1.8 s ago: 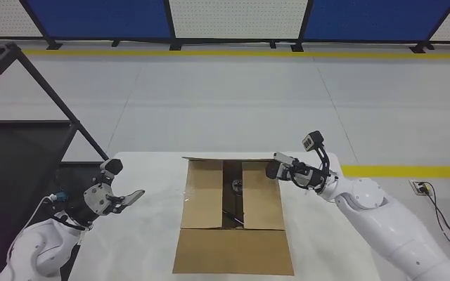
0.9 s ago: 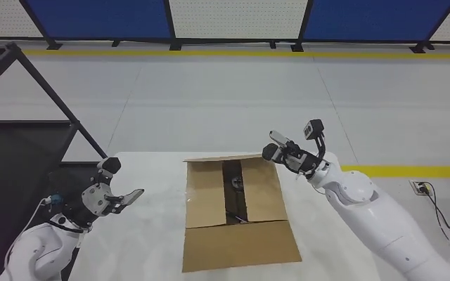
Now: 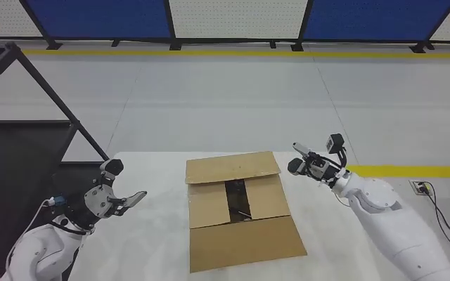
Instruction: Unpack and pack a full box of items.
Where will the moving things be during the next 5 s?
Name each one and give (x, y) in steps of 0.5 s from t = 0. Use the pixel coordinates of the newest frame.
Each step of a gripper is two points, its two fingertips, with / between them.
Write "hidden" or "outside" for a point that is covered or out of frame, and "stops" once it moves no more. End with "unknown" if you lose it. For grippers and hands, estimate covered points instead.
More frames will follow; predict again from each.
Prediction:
robot's left gripper: (116, 159)/(146, 195) (116, 156)/(147, 192) (116, 154)/(147, 190) (115, 155)/(146, 190) (113, 155)/(144, 190) (104, 157)/(137, 190) (99, 159)/(132, 190) (102, 159)/(134, 191) (109, 160)/(140, 194) (105, 163)/(137, 195) (104, 164)/(136, 196)
robot's right gripper: (295, 142)/(289, 164) (292, 173)/(287, 192) (288, 189)/(281, 205) (291, 168)/(279, 187) (281, 165)/(270, 184) (274, 139)/(261, 160) (266, 118)/(260, 142) (266, 117)/(261, 142) (267, 112)/(263, 139) (256, 115)/(259, 142) (256, 117)/(262, 144)

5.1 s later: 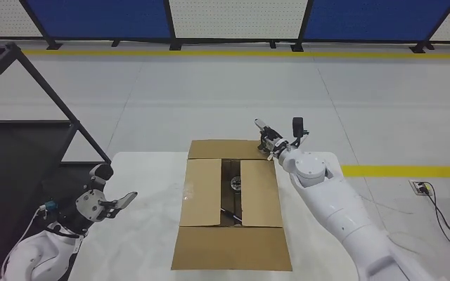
robot's left gripper: (105, 164)/(137, 196) (103, 164)/(135, 196) (104, 165)/(136, 197) (104, 163)/(136, 196) (87, 153)/(122, 185) (82, 153)/(119, 182) (87, 158)/(122, 187) (87, 158)/(122, 187) (87, 158)/(122, 187) (88, 164)/(122, 192) (79, 168)/(114, 193)
robot's right gripper: (256, 118)/(262, 145) (255, 123)/(264, 151) (257, 122)/(264, 149) (258, 119)/(259, 144) (232, 146)/(239, 166) (229, 149)/(239, 168) (208, 168)/(227, 182) (208, 168)/(227, 182) (208, 168)/(227, 183) (203, 178)/(225, 191) (190, 181)/(213, 193)

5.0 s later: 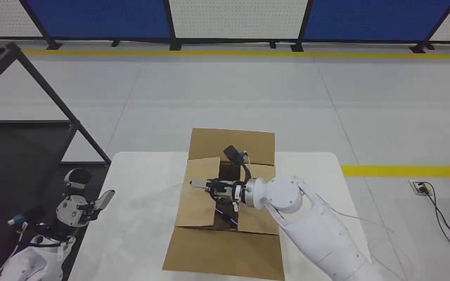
robot's left gripper: (79, 168)/(114, 193) (72, 172)/(105, 194) (67, 175)/(100, 195) (65, 174)/(100, 195) (95, 180)/(128, 208) (107, 182)/(142, 209) (114, 185)/(148, 211) (126, 188)/(157, 215) (127, 188)/(158, 215) (117, 183)/(150, 208) (107, 176)/(143, 202)
robot's right gripper: (190, 181)/(213, 193) (172, 178)/(193, 188) (158, 180)/(180, 190) (143, 185)/(164, 194) (136, 183)/(158, 194) (138, 181)/(159, 191) (153, 174)/(168, 182) (172, 178)/(183, 185) (173, 179)/(185, 185) (174, 179)/(185, 185) (169, 181)/(182, 189)

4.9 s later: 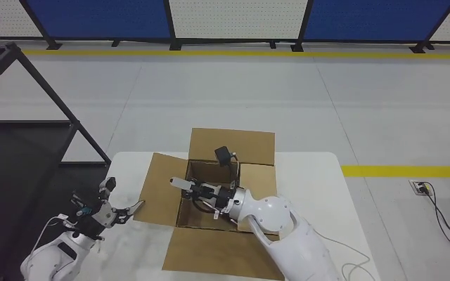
robot's left gripper: (110, 177)/(145, 203) (83, 171)/(122, 191) (68, 171)/(107, 188) (68, 171)/(106, 188) (67, 171)/(105, 188) (76, 171)/(114, 190) (79, 167)/(115, 193) (113, 150)/(149, 196) (183, 157)/(198, 211) (184, 157)/(198, 211) (228, 166)/(216, 206)
robot's right gripper: (172, 179)/(184, 186) (147, 184)/(167, 195) (135, 185)/(162, 197) (131, 190)/(163, 202) (130, 185)/(160, 198) (133, 178)/(156, 188) (152, 171)/(168, 179) (214, 175)/(216, 176) (286, 191)/(271, 190) (289, 190)/(274, 190) (330, 202)/(305, 197)

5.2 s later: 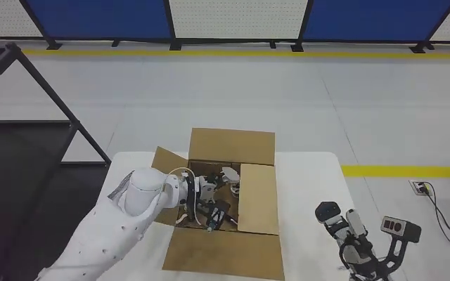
robot's left gripper: (238, 172)/(222, 207) (253, 169)/(238, 204) (255, 162)/(244, 198) (271, 154)/(261, 194) (293, 150)/(278, 191) (291, 147)/(279, 189) (266, 140)/(262, 183) (282, 151)/(273, 194) (293, 142)/(286, 188) (283, 136)/(281, 180) (215, 117)/(236, 159)
robot's right gripper: (355, 212)/(322, 203) (347, 216)/(317, 208) (309, 222)/(293, 213) (272, 249)/(270, 230) (272, 245)/(272, 226) (288, 222)/(290, 214) (287, 235)/(285, 215) (272, 257)/(269, 229) (273, 233)/(278, 218) (290, 203)/(297, 206) (291, 191)/(300, 199)

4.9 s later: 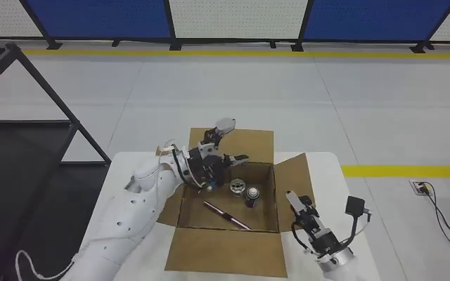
robot's left gripper: (231, 118)/(247, 160) (169, 128)/(205, 167) (142, 123)/(187, 156) (105, 131)/(160, 157) (104, 132)/(160, 157) (104, 132)/(160, 157) (105, 132)/(160, 157) (105, 132)/(160, 157) (91, 128)/(152, 153) (79, 127)/(140, 151) (82, 127)/(143, 152)
robot's right gripper: (289, 192)/(298, 199) (293, 191)/(302, 202) (288, 191)/(300, 206) (280, 192)/(292, 210) (280, 191)/(291, 204) (250, 193)/(271, 199) (226, 199)/(254, 198) (210, 196)/(248, 191) (214, 195)/(253, 184) (226, 200)/(263, 182) (228, 199)/(264, 182)

